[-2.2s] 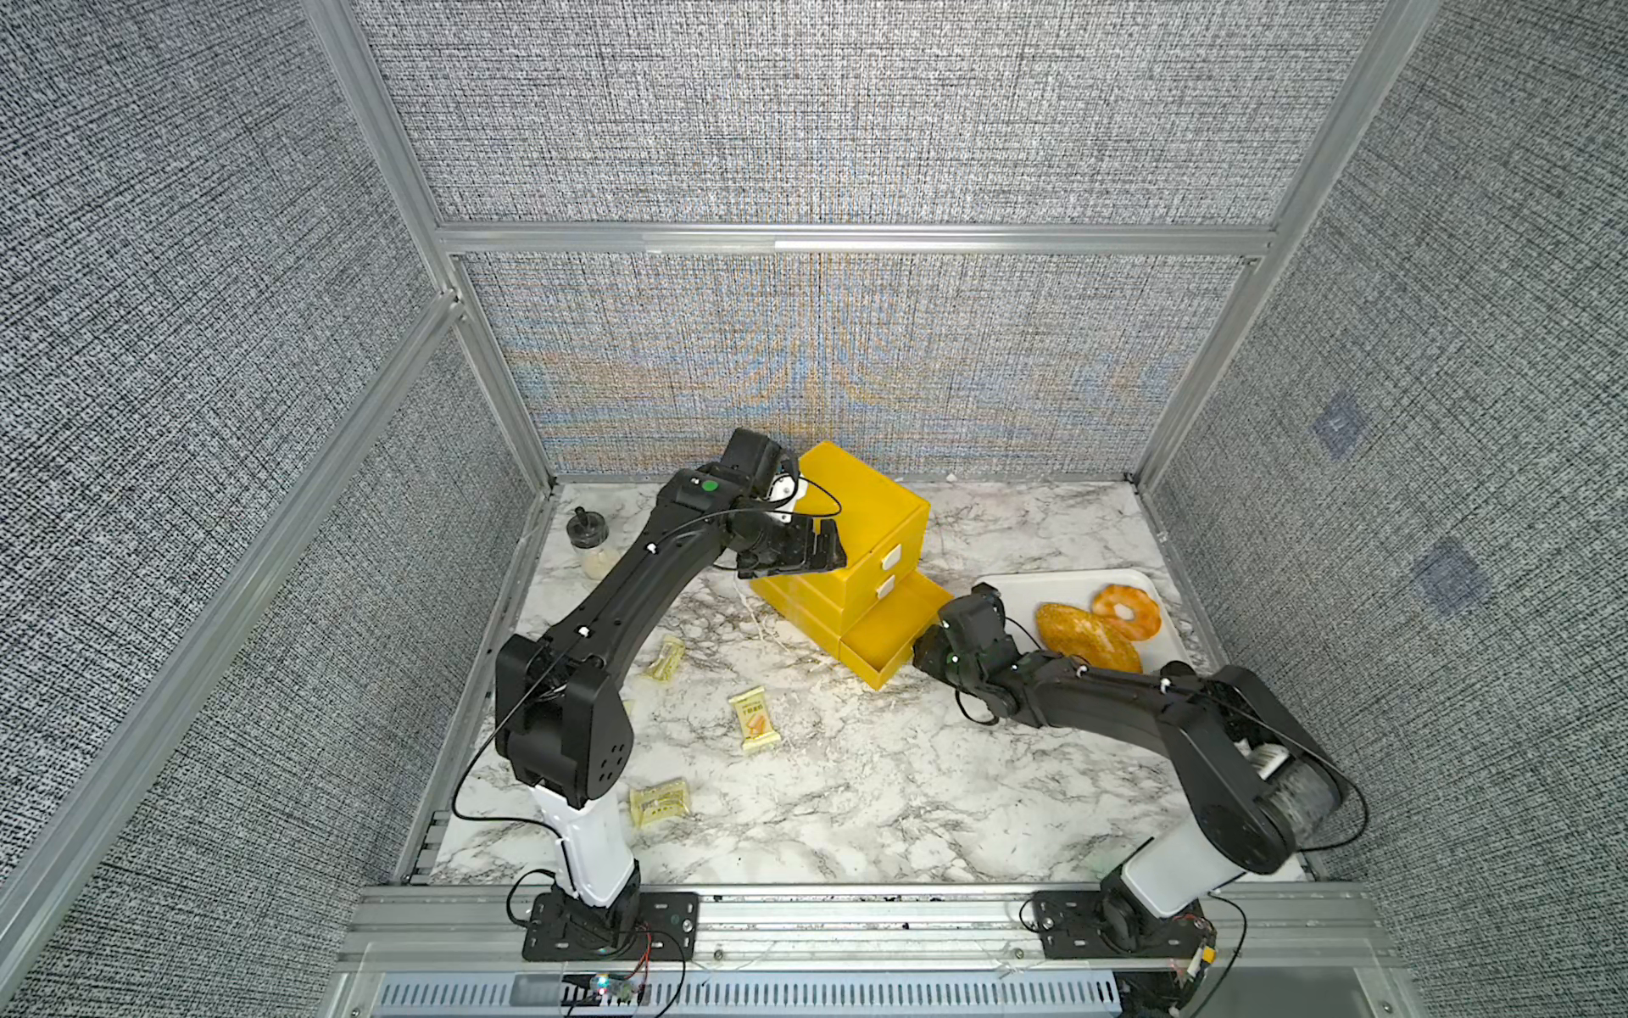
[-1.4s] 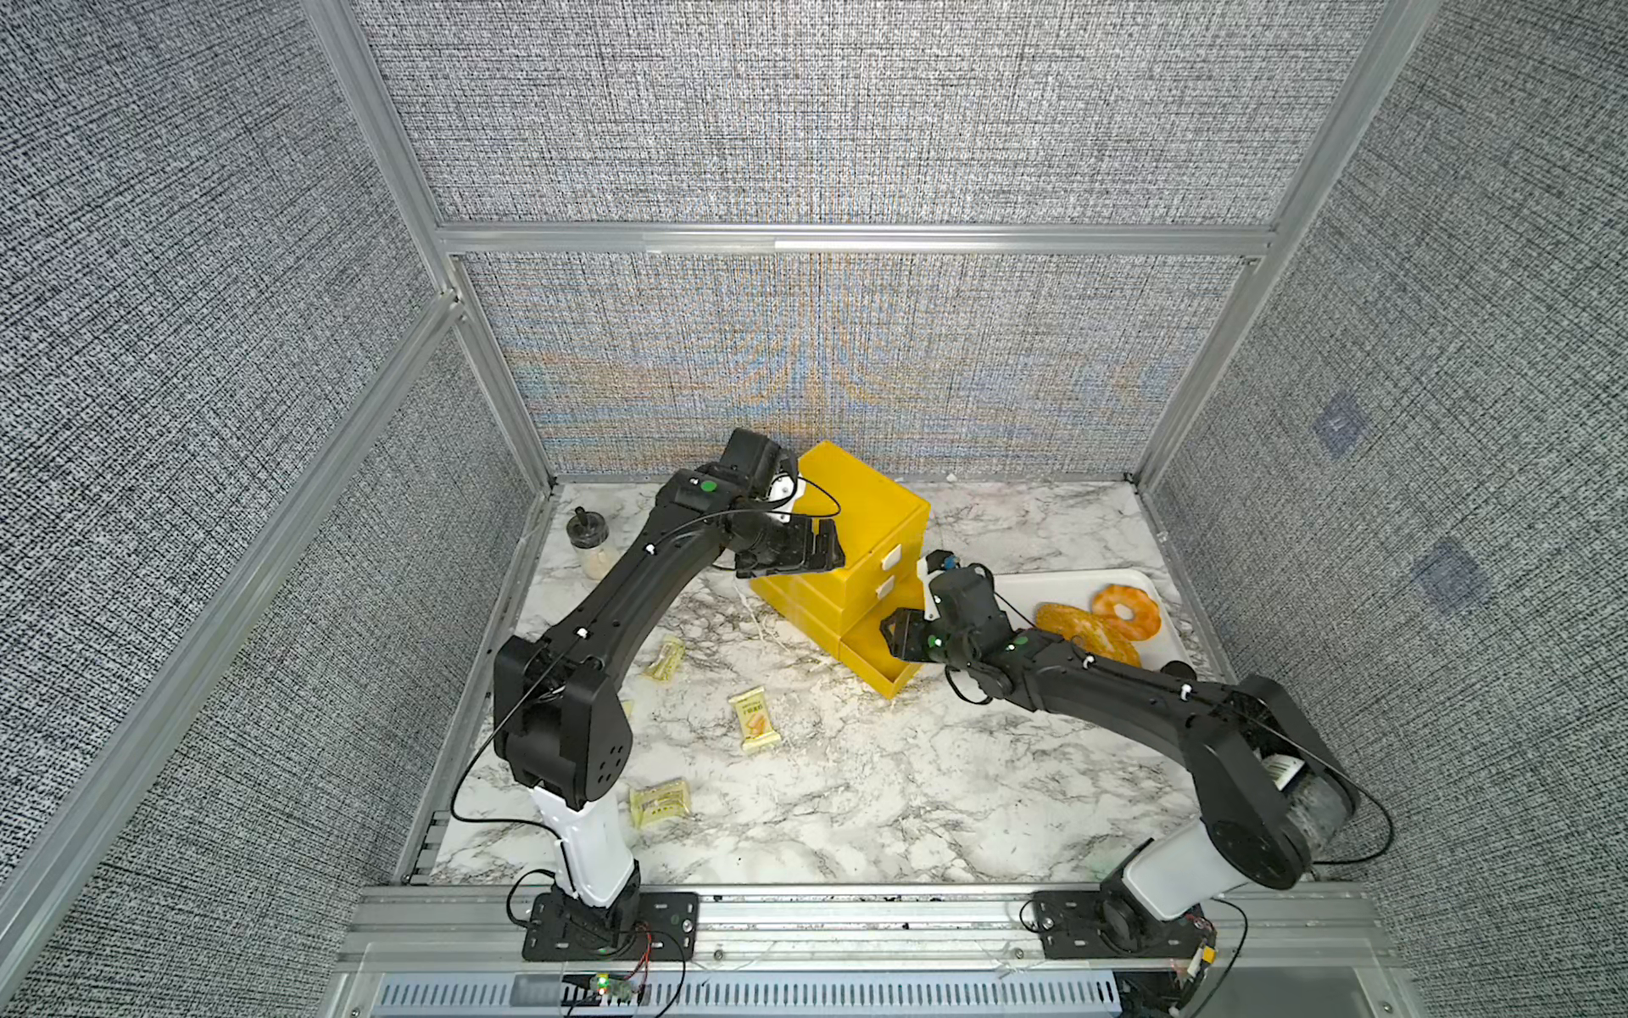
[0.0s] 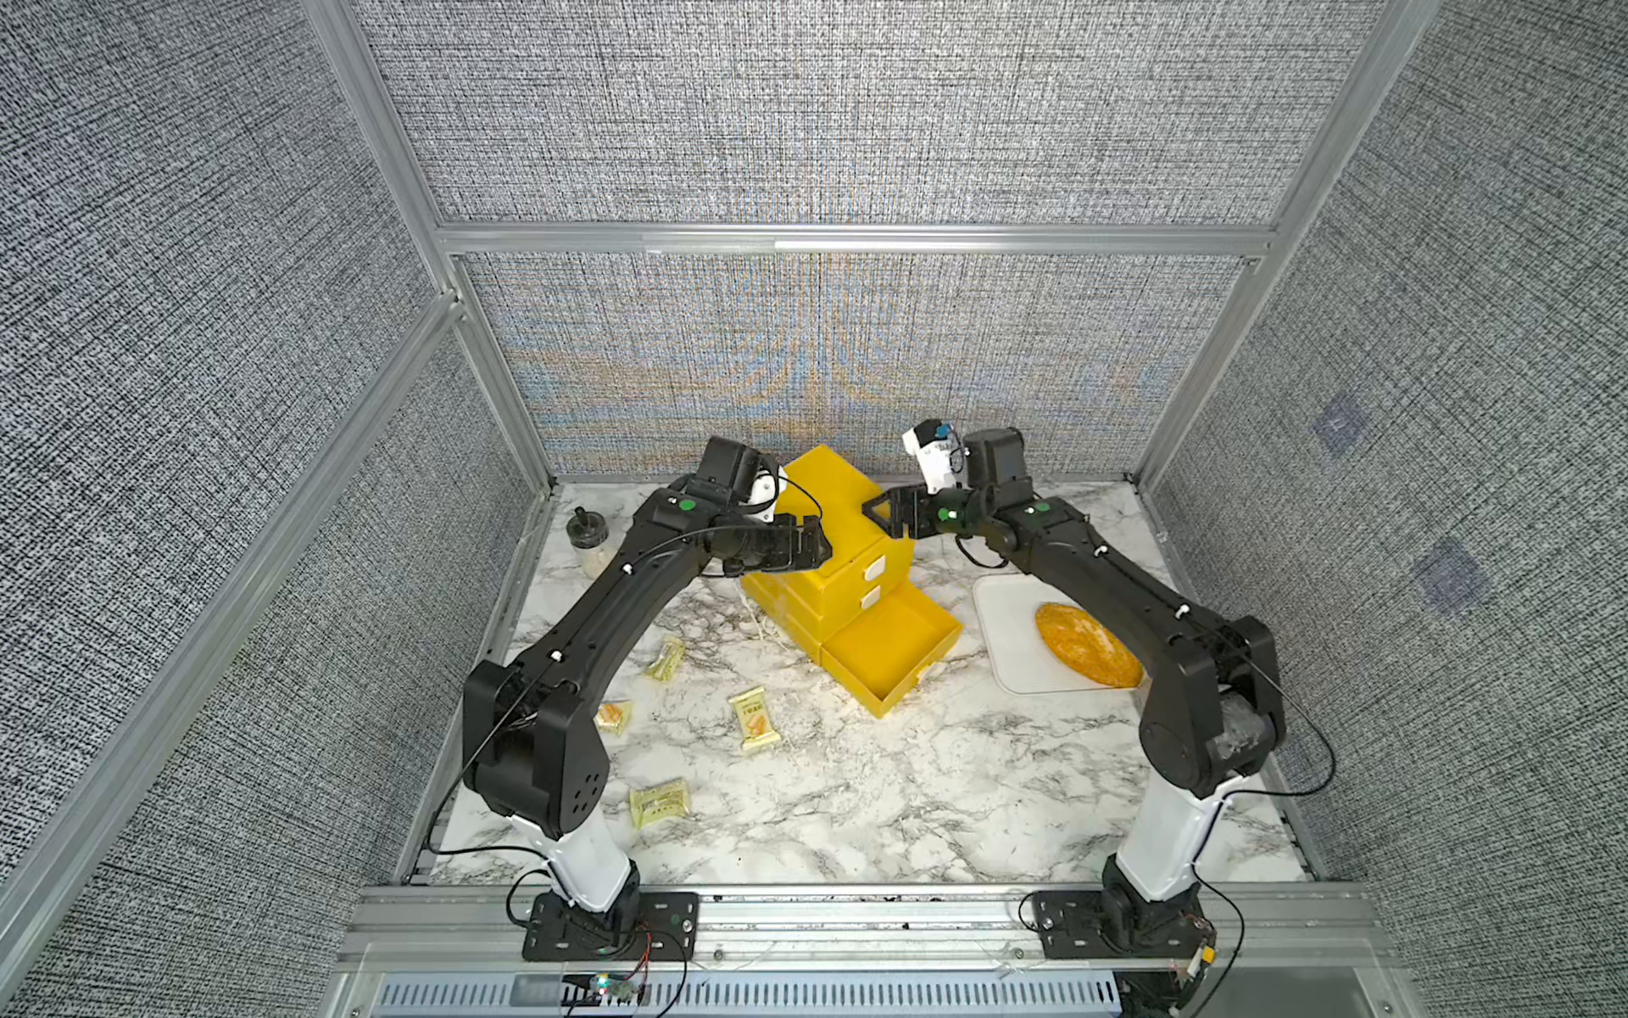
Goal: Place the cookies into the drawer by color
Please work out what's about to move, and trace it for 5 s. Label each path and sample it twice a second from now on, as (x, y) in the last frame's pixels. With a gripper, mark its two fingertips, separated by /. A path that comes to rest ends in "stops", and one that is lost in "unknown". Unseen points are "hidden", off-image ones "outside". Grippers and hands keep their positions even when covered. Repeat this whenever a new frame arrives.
yellow drawer: (888, 646) (867, 687) stops
yellow cookie packet: (667, 659) (667, 659) hidden hidden (666, 661) (667, 670) (687, 677) hidden hidden hidden (857, 674)
robot's left gripper: (773, 558)/(831, 551) (781, 562)/(837, 554) (713, 602)/(777, 588) (659, 663)/(718, 642) (653, 646)/(692, 638) (667, 673)/(684, 669) (691, 669)/(695, 668) (766, 685)/(770, 684) (839, 677)/(844, 677) (784, 682)/(844, 678) (709, 721)/(779, 708)
robot's right gripper: (864, 509)/(898, 503) (885, 563)/(923, 555) (942, 628)/(994, 615) (952, 694)/(999, 683) (953, 699)/(999, 688) (952, 699)/(999, 689) (952, 700)/(998, 690) (954, 702)/(1000, 694) (955, 701)/(1000, 694) (953, 710)/(998, 703) (919, 743)/(959, 724)

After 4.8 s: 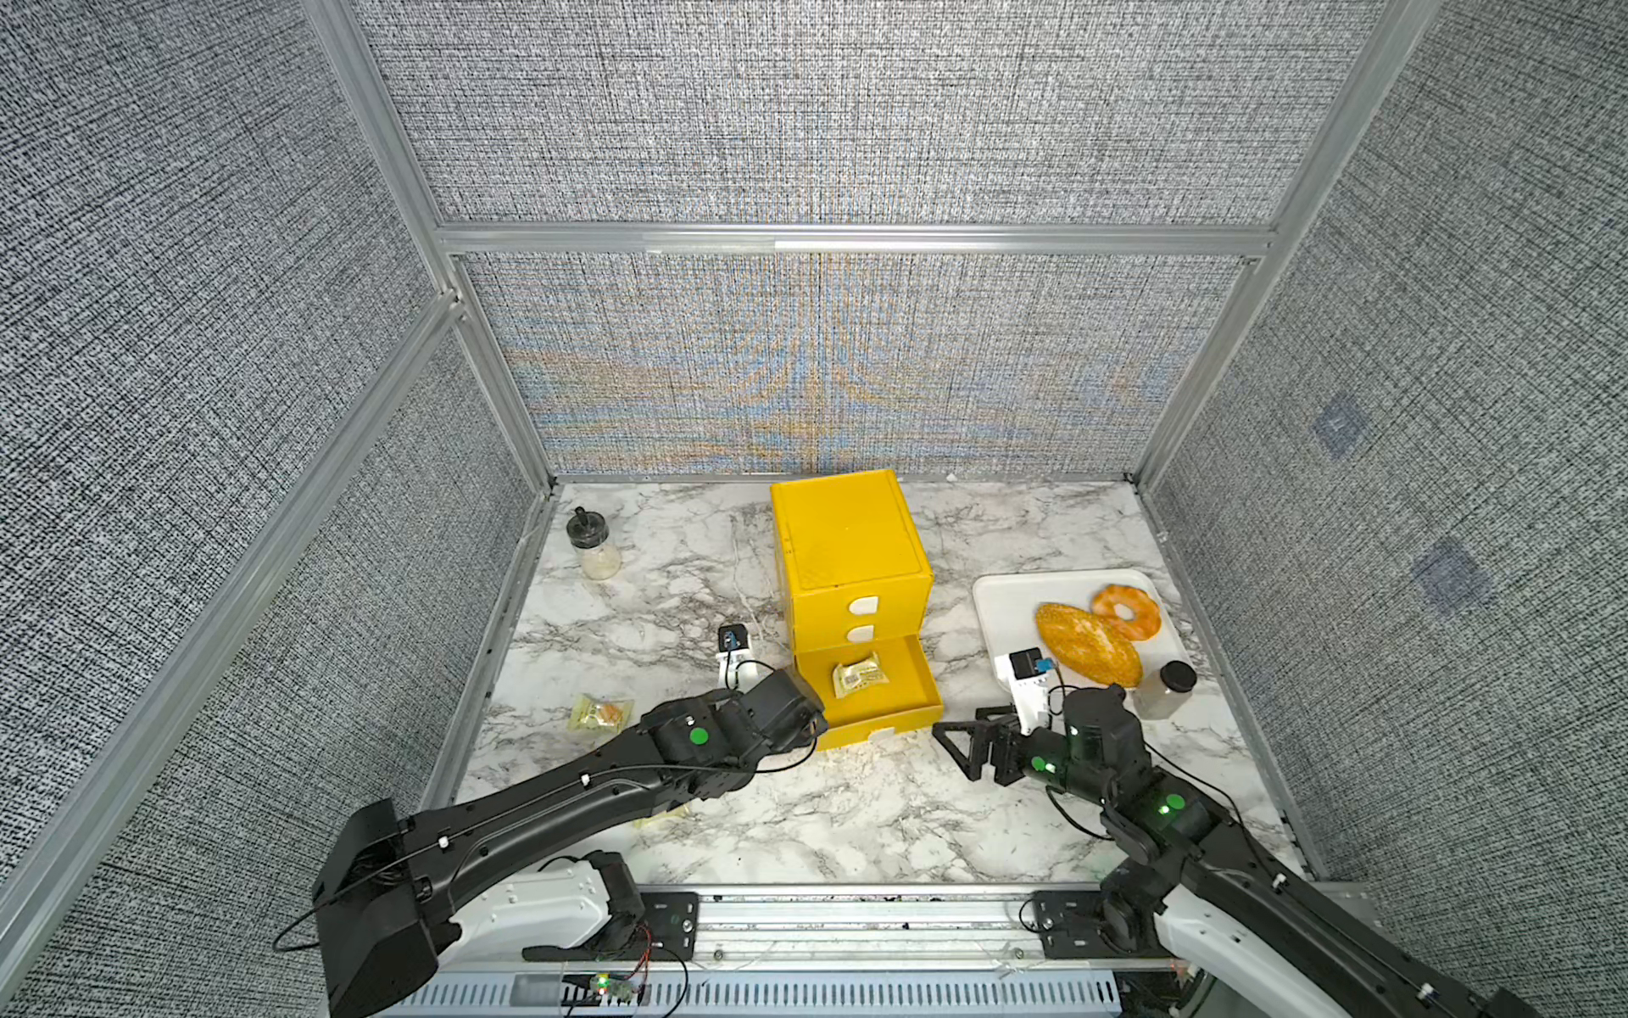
robot's left gripper: (721, 711)/(793, 701) (725, 734)/(782, 723) (734, 730)/(786, 720) (751, 725)/(777, 720) (768, 722)/(798, 720) (851, 684)/(881, 687) (837, 660)/(907, 674) (712, 706)/(786, 701) (652, 718)/(725, 701) (627, 715)/(701, 694) (620, 718)/(694, 696)
robot's right gripper: (933, 729)/(974, 715) (908, 753)/(945, 730) (911, 752)/(950, 730) (914, 752)/(954, 732) (918, 745)/(960, 728) (932, 738)/(976, 726) (931, 751)/(977, 737) (886, 790)/(929, 757) (762, 814)/(805, 755) (668, 817)/(700, 752) (650, 819)/(672, 767)

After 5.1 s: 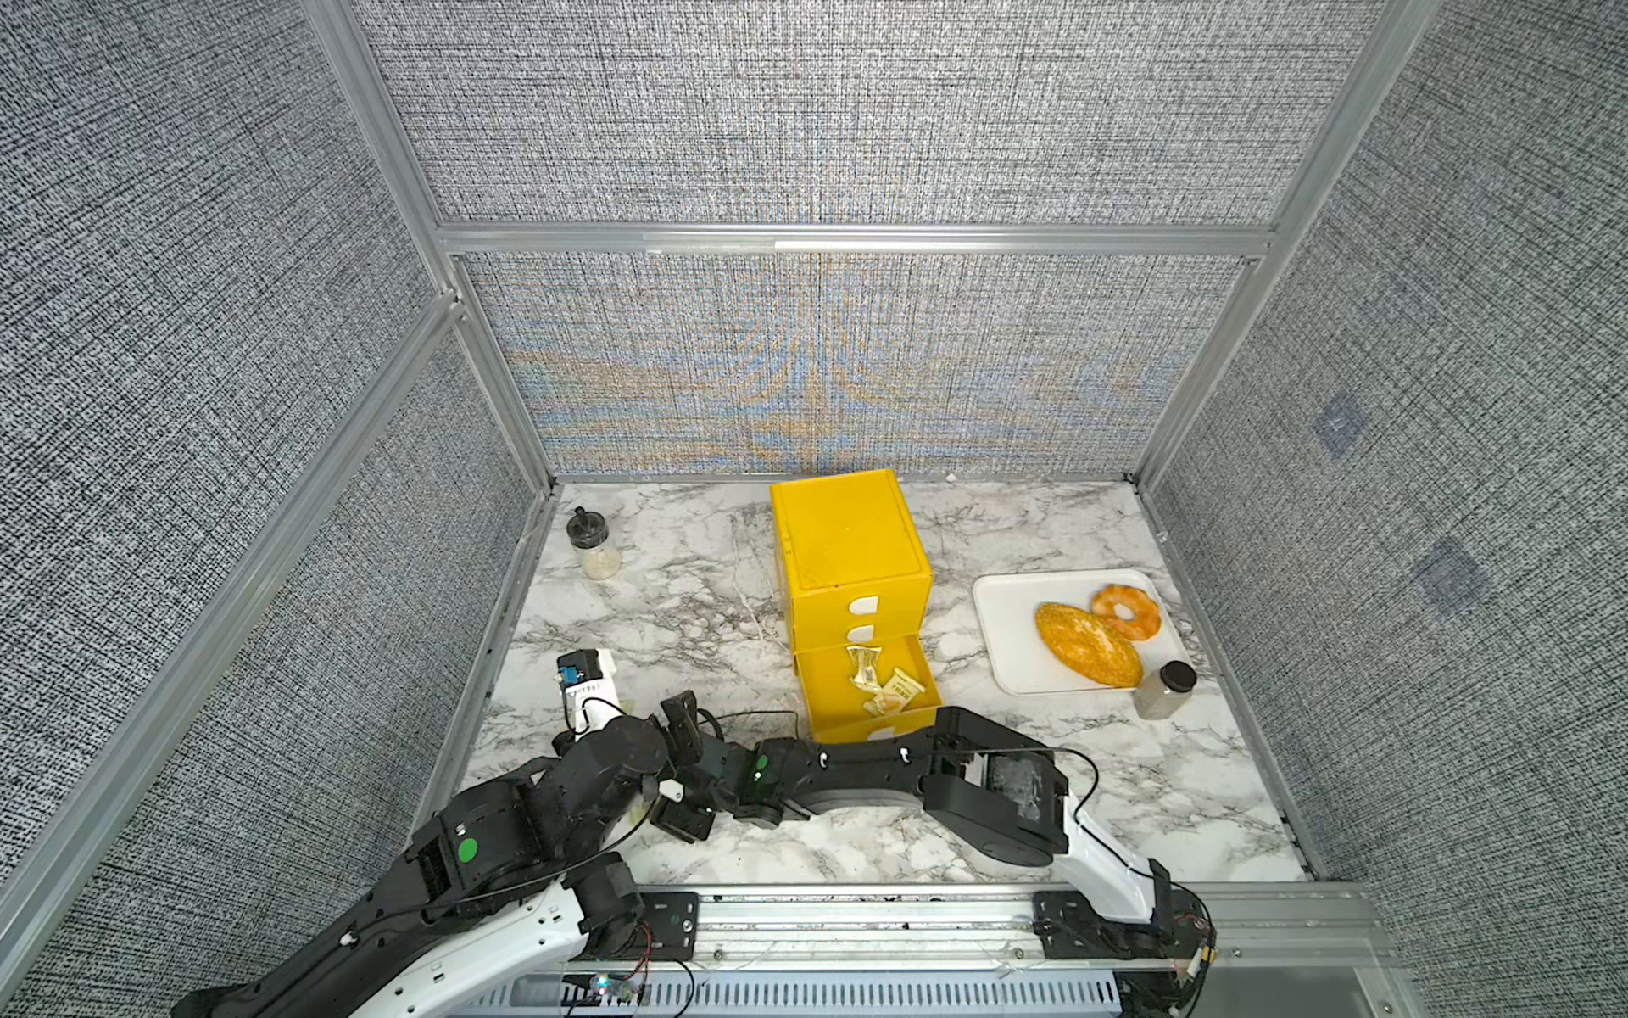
yellow cookie packet: (659, 802) (695, 797) (758, 741) (814, 719) (870, 698) (897, 688) stops
yellow cookie packet: hidden hidden (600, 715) (600, 715) (600, 715) hidden (600, 715) (599, 715) (605, 715) hidden (680, 726)
robot's left gripper: (621, 719)/(694, 697) (619, 720)/(692, 697) (614, 729)/(687, 705) (624, 728)/(698, 706) (644, 721)/(719, 701) (631, 721)/(700, 691) (605, 715)/(655, 672) (591, 721)/(632, 677) (603, 719)/(638, 686) (666, 723)/(705, 693) (644, 738)/(693, 690)
robot's right gripper: (653, 815)/(671, 772) (701, 799)/(712, 777) (762, 754)/(777, 735) (875, 685)/(894, 675) (884, 678)/(921, 662) (890, 691)/(943, 666) (907, 716)/(958, 689) (909, 729)/(958, 701) stops

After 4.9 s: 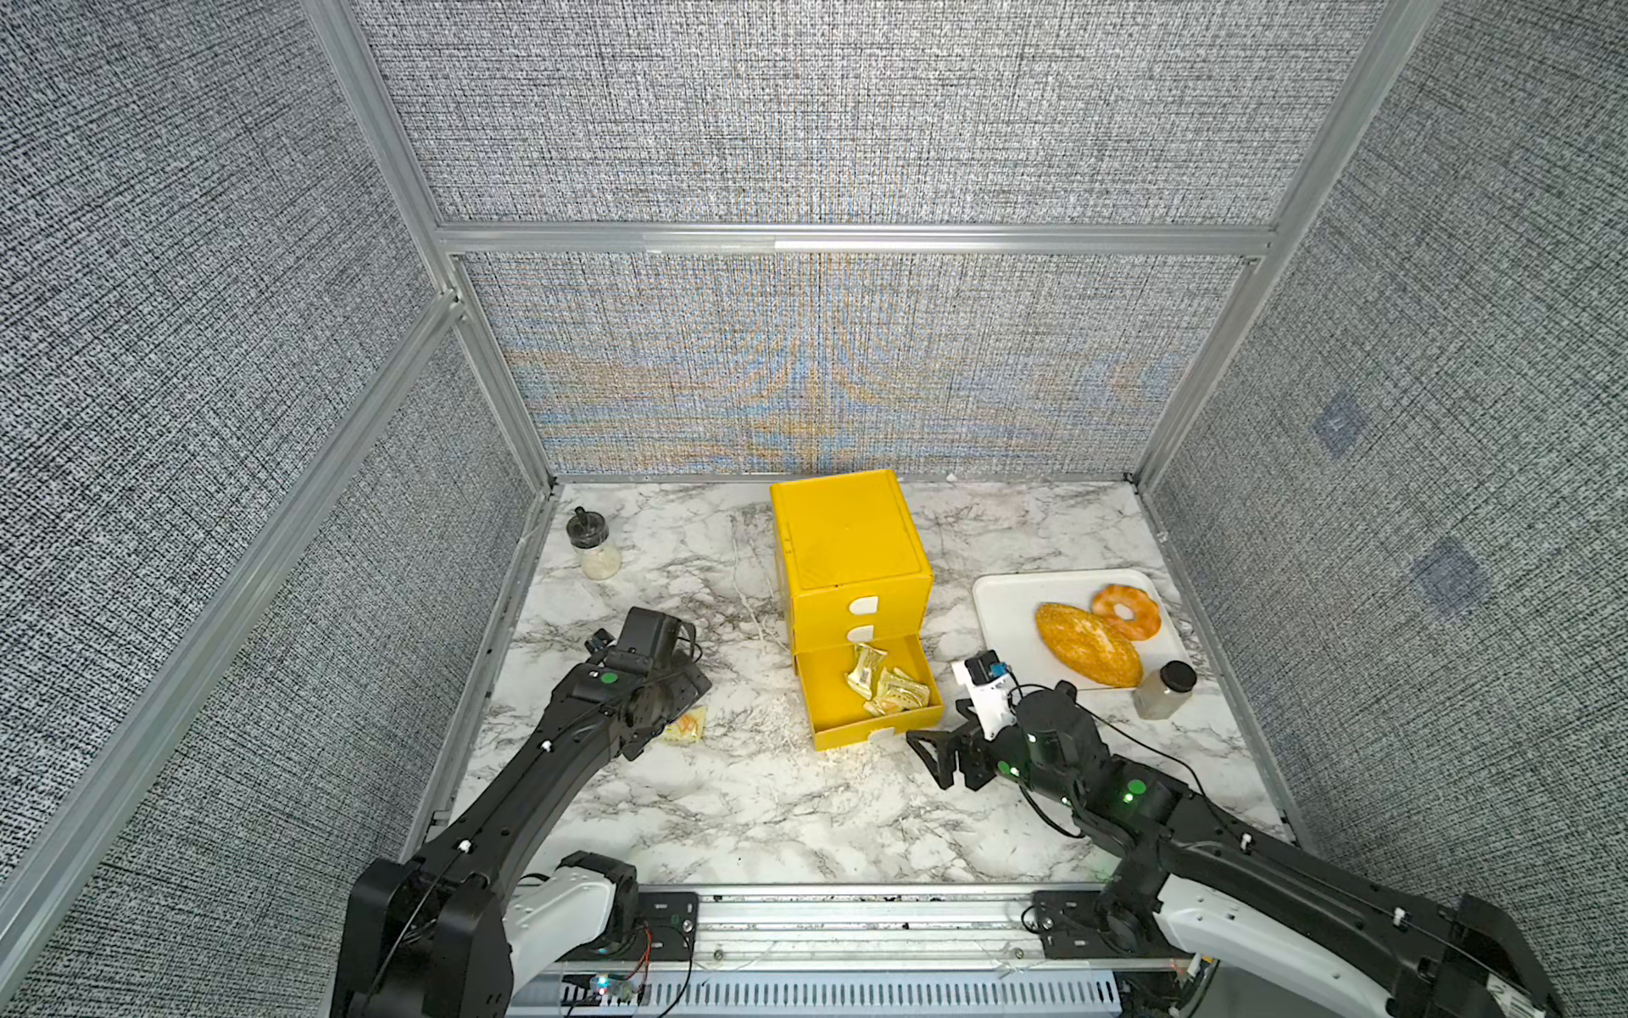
yellow cookie packet: (679, 725) (684, 727) (694, 726) hidden (705, 723) hidden hidden hidden hidden hidden (822, 677)
robot's left gripper: (644, 728)/(693, 682) (655, 752)/(695, 700) (677, 733)/(697, 706) (706, 708)/(730, 689) (674, 720)/(731, 678) (680, 721)/(722, 689) (716, 702)/(737, 690) (802, 675)/(827, 669) (805, 660)/(864, 653) (752, 617)/(829, 603) (744, 581)/(813, 567)
robot's right gripper: (908, 736)/(955, 706) (907, 739)/(954, 709) (906, 740)/(954, 710) (908, 738)/(956, 709) (909, 739)/(958, 710) (910, 738)/(959, 710) (910, 739)/(958, 710) (913, 732)/(964, 705) (915, 734)/(965, 707) (899, 752)/(947, 721) (867, 777)/(917, 742)

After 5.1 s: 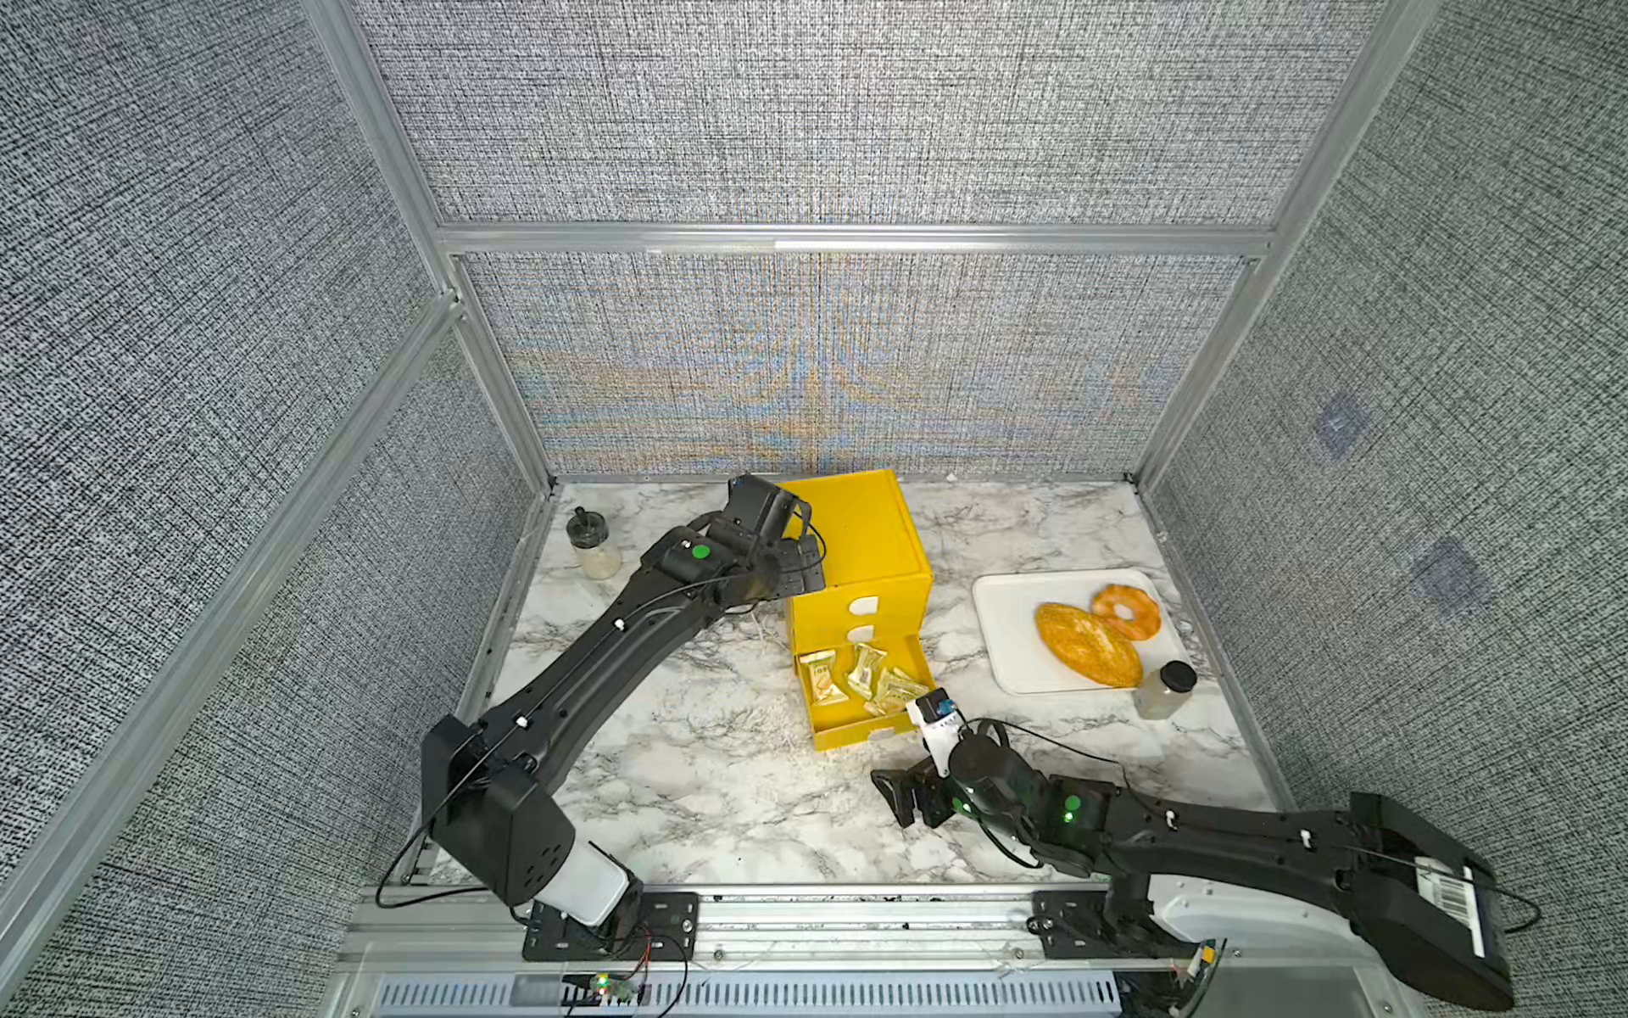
yellow drawer: (867, 687) (867, 687) (857, 662) (851, 643) stops
robot's left gripper: (746, 579)/(813, 565) (783, 565)/(844, 550) (785, 566)/(845, 550) (784, 568)/(844, 552) (782, 576)/(842, 560) (771, 583)/(833, 568) (713, 625)/(778, 611) (663, 673)/(728, 658) (627, 660)/(700, 647) (563, 676)/(635, 655) (573, 654)/(640, 638)
robot's right gripper: (873, 776)/(924, 745) (891, 745)/(919, 736) (865, 680)/(887, 677) (862, 663)/(880, 668) (852, 655)/(868, 660) (853, 655)/(868, 659) (846, 670)/(875, 665) (899, 683)/(959, 664) (986, 660)/(1055, 651) (1049, 648)/(1118, 655) (1057, 645)/(1125, 656)

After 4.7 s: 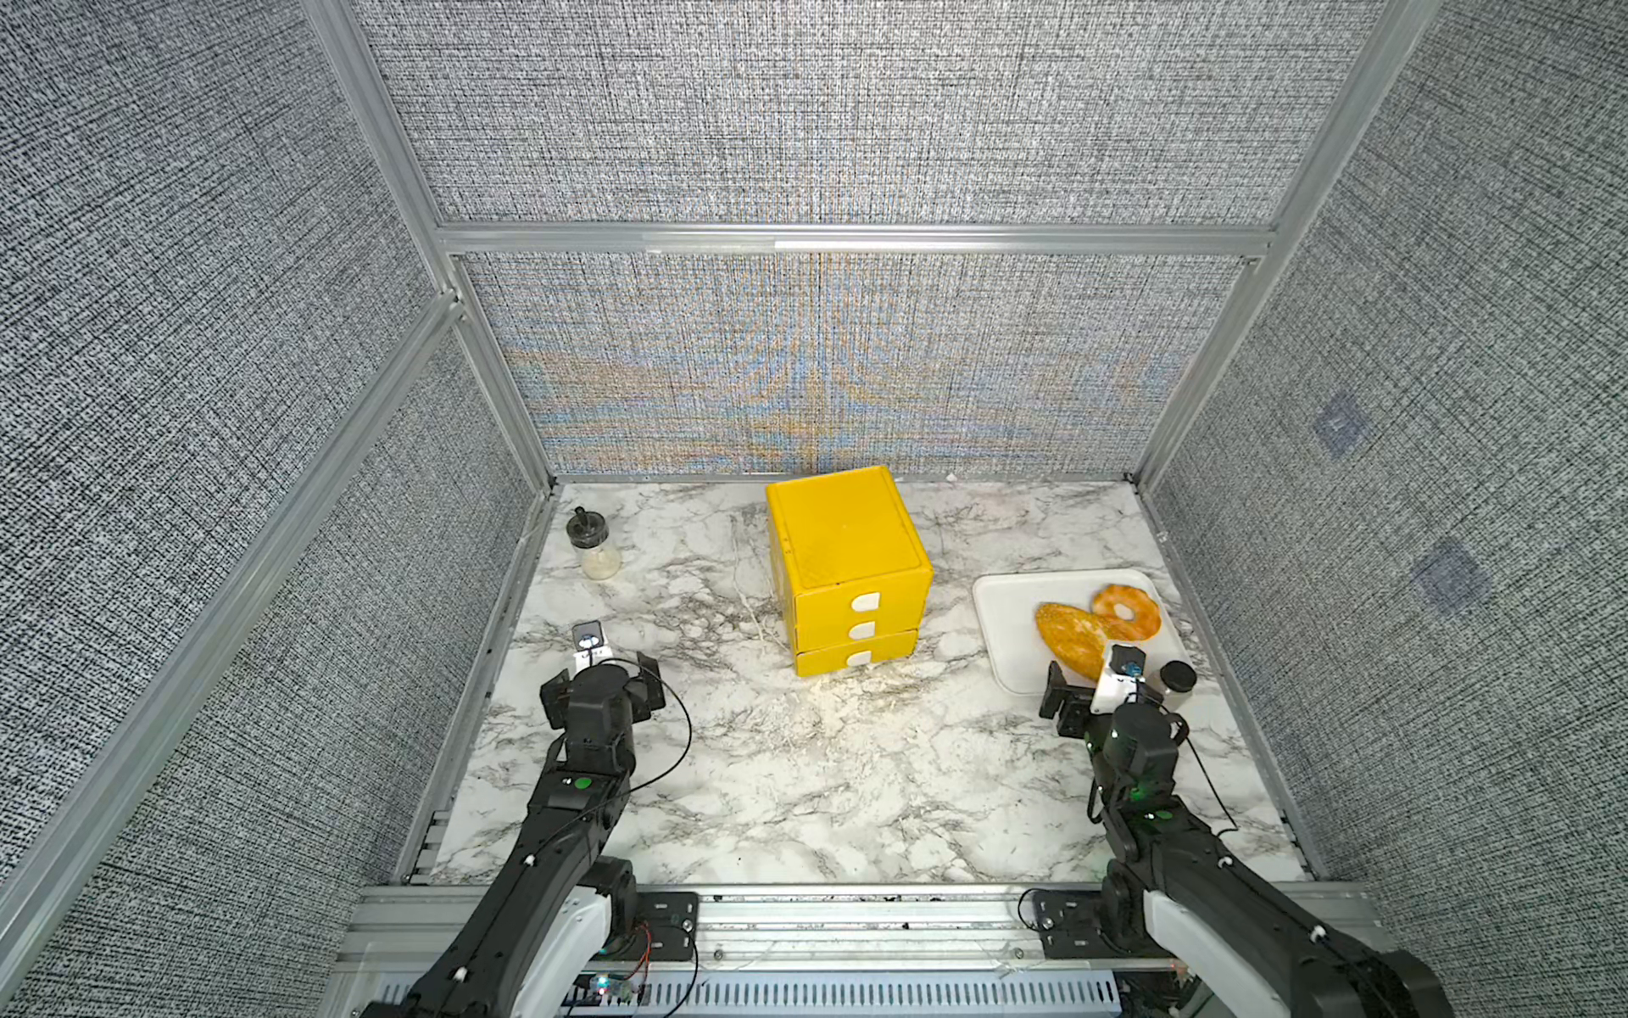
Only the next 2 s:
robot's left gripper: (568, 673)/(638, 656) (583, 636)/(648, 624) (603, 609)/(666, 605) stops
robot's right gripper: (1052, 664)/(1121, 673) (1047, 634)/(1115, 640) (1052, 614)/(1120, 620) (1039, 609)/(1104, 611) (1036, 611)/(1100, 611)

